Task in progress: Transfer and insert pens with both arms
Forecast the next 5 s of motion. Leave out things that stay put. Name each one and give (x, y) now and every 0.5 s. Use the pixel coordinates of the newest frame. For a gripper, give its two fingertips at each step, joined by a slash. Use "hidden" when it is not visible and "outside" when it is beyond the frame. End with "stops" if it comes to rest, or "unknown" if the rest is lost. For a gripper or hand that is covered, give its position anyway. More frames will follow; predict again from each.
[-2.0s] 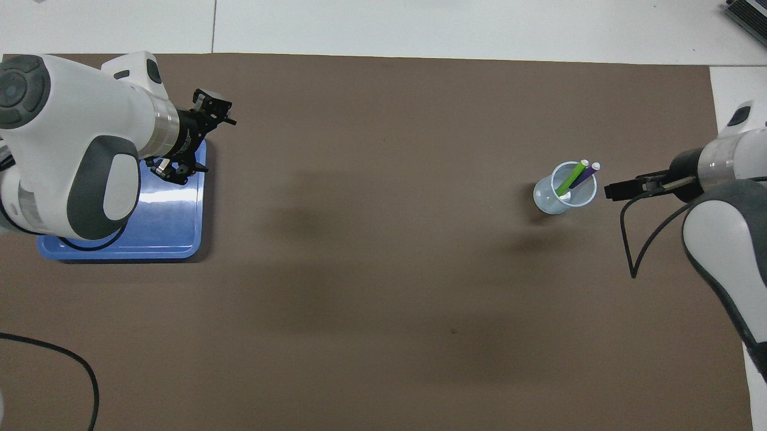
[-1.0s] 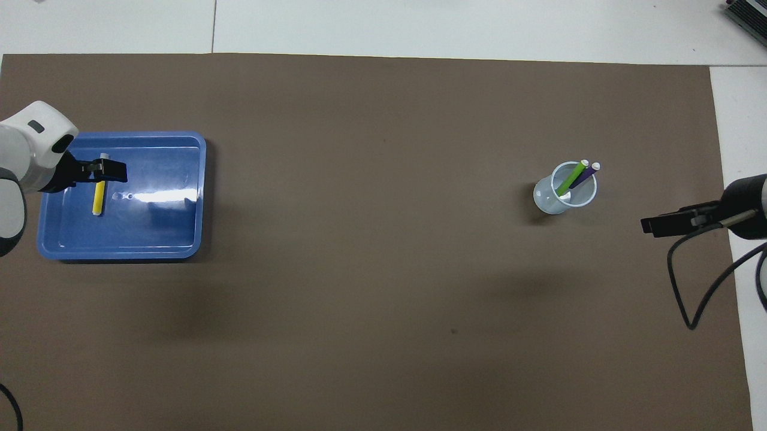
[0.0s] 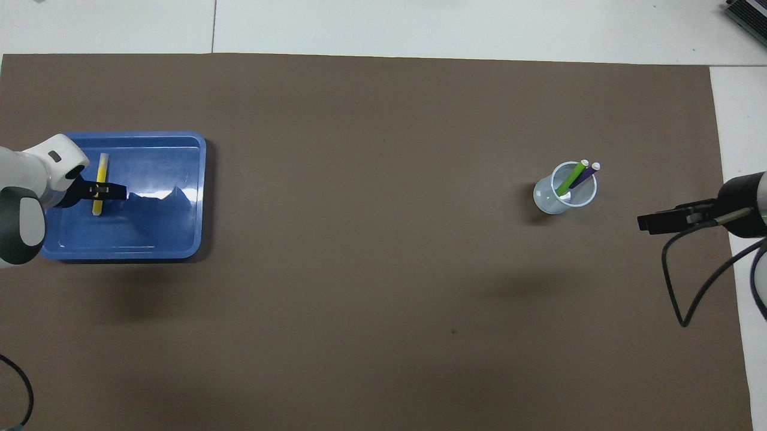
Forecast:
yellow pen: (101, 184) (104, 184) (110, 184) (120, 181) (158, 166) (255, 184) (345, 189) (410, 184) (441, 178) (456, 186) (459, 187)
robot's left gripper: (121, 193)/(84, 193) (121, 194)/(97, 194) (111, 194)/(103, 194) (122, 192)/(113, 192) (160, 168)/(152, 173) (267, 184)/(262, 192) (363, 195)/(360, 205) (422, 170)/(424, 181) (447, 161)/(450, 172) (465, 171)/(468, 182) (467, 174)/(469, 185)
robot's right gripper: (690, 212)/(641, 223) (690, 212)/(641, 223) (690, 212)/(640, 222) (689, 212)/(640, 222) (675, 211)/(628, 219) (623, 198)/(583, 199) (559, 180)/(524, 175) (520, 180)/(484, 175) (508, 178)/(472, 175) (501, 172)/(467, 171) (494, 172)/(470, 172)

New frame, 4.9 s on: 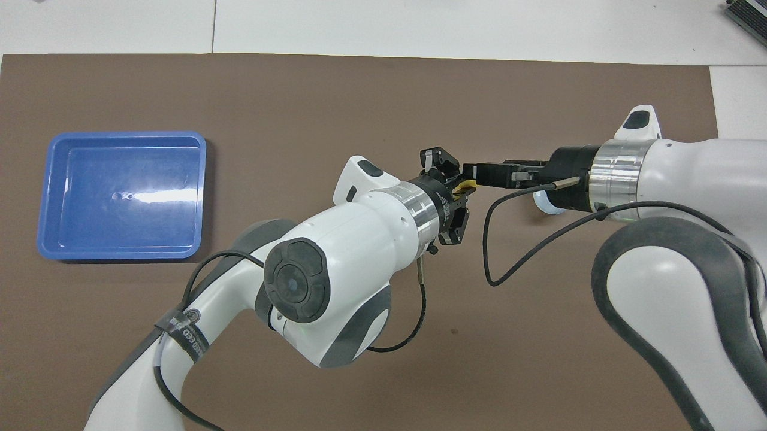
yellow pen: (459, 187) (459, 188) (460, 187) (461, 187) (461, 187) (464, 188) (487, 185) (545, 179) (572, 182) (581, 183) (570, 180)
robot's left gripper: (467, 174)/(469, 184) (468, 174)/(471, 185) (470, 172)/(472, 183) (470, 172)/(473, 183) (471, 173)/(473, 184) (472, 173)/(474, 184) (465, 159)/(471, 187) (408, 136)/(415, 174) (347, 143)/(344, 181) (271, 131)/(261, 182) (215, 144)/(181, 187)
robot's right gripper: (496, 171)/(469, 171) (491, 176)/(471, 176) (490, 180)/(476, 180) (490, 179)/(477, 179) (488, 178)/(479, 177) (487, 178)/(480, 178) (515, 179)/(507, 179) (575, 173)/(567, 175) (613, 177)/(604, 179) (603, 173)/(594, 175) (603, 170)/(577, 177)

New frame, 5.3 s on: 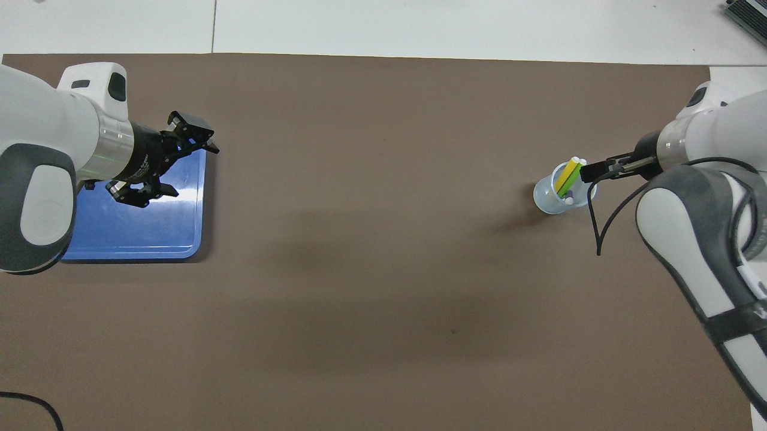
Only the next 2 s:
robot's left gripper: (212, 148)/(175, 188) (191, 156)/(148, 190) (136, 185)/(79, 214) (116, 198)/(53, 228) (81, 198)/(11, 215)
robot's right gripper: (629, 167)/(584, 177) (697, 187)/(643, 199) (723, 207)/(663, 218) stops

